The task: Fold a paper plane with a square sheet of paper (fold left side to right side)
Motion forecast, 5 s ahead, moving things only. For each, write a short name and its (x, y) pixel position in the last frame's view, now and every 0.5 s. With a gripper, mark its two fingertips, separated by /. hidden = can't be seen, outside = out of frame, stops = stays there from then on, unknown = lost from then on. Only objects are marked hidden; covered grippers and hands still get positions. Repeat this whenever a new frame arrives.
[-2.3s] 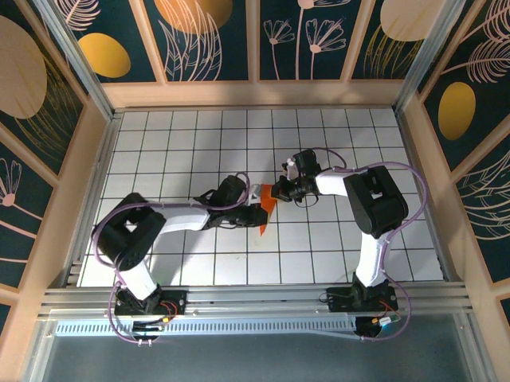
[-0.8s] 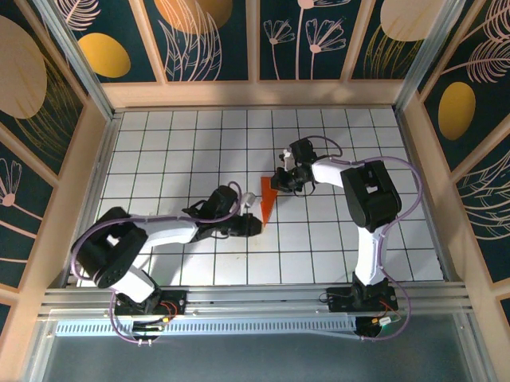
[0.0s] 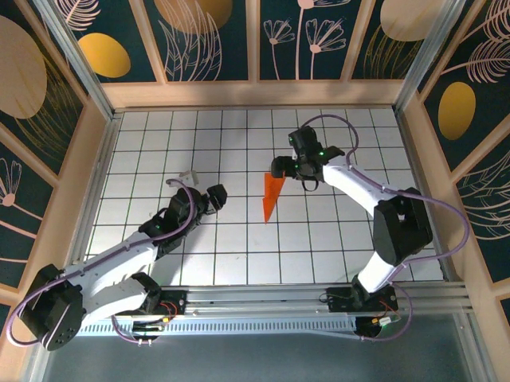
orange paper plane: (273, 192) (273, 192) (273, 192) (272, 192) (269, 186) (265, 189) (259, 194) (254, 199) stops
robot's left gripper: (202, 194)/(220, 188) (190, 198)/(211, 191) (188, 202)/(209, 195) (188, 203)/(209, 195) (188, 203)/(210, 195) (194, 202)/(215, 191) (194, 200)/(212, 188) (192, 202)/(211, 189) (192, 202)/(211, 190) (191, 202)/(210, 189) (187, 202)/(208, 191)
robot's right gripper: (277, 171)/(301, 172) (265, 188)/(293, 187) (264, 194)/(283, 194) (272, 195)/(279, 195) (276, 191)/(276, 191) (275, 186)/(275, 186) (258, 199)/(258, 199) (261, 200)/(262, 200) (263, 202)/(266, 203) (264, 194)/(274, 196) (260, 186)/(283, 184)

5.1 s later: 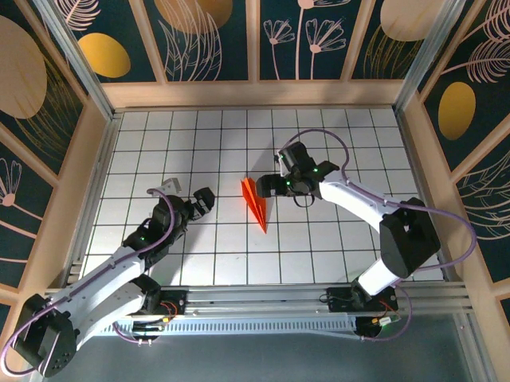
orange paper plane: (255, 201) (255, 201) (255, 201) (255, 201) (255, 202) (255, 202) (253, 196) (273, 155) (278, 157) (282, 159) (282, 159)
robot's right gripper: (261, 191)/(286, 188) (251, 199)/(276, 195) (250, 206)/(267, 203) (256, 208)/(262, 206) (257, 209)/(261, 208) (257, 211)/(260, 211) (257, 204)/(258, 204) (274, 161)/(274, 161) (283, 167)/(283, 167) stops

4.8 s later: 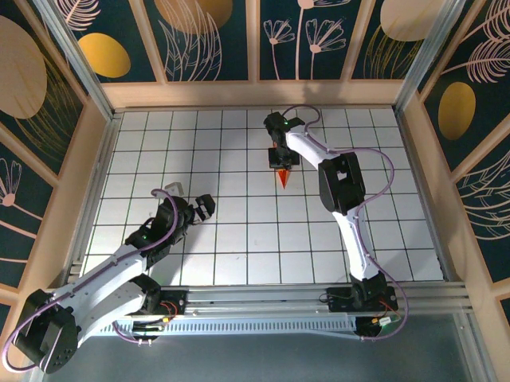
robot's left gripper: (184, 208)/(207, 199) (184, 207)/(208, 197) (185, 206)/(209, 197) (185, 205)/(209, 196) (185, 202)/(209, 193) (172, 192)/(198, 182) (149, 187)/(178, 177) (143, 190)/(174, 180) (141, 190)/(171, 179) (127, 195)/(156, 182) (120, 198)/(148, 185)
robot's right gripper: (282, 169)/(283, 169) (278, 170)/(289, 169) (277, 170)/(290, 169) (277, 166)/(290, 165) (274, 165)/(292, 164) (303, 171)/(332, 173) (349, 175)/(376, 186) (352, 182)/(379, 191) (347, 175)/(375, 181) (351, 169)/(378, 175) (350, 170)/(377, 176)

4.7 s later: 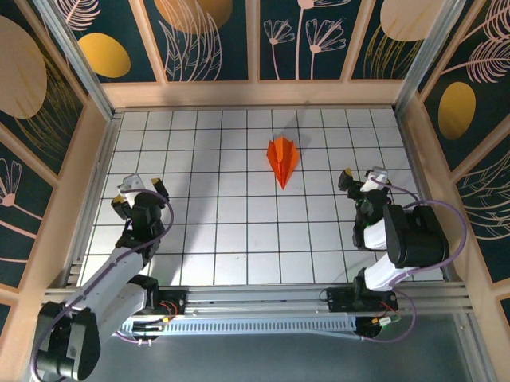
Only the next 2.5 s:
robot's left gripper: (122, 195)/(151, 182) (121, 193)/(149, 182) (121, 183)/(150, 175) (131, 178)/(160, 173) (132, 173)/(161, 168) (132, 175)/(161, 169)

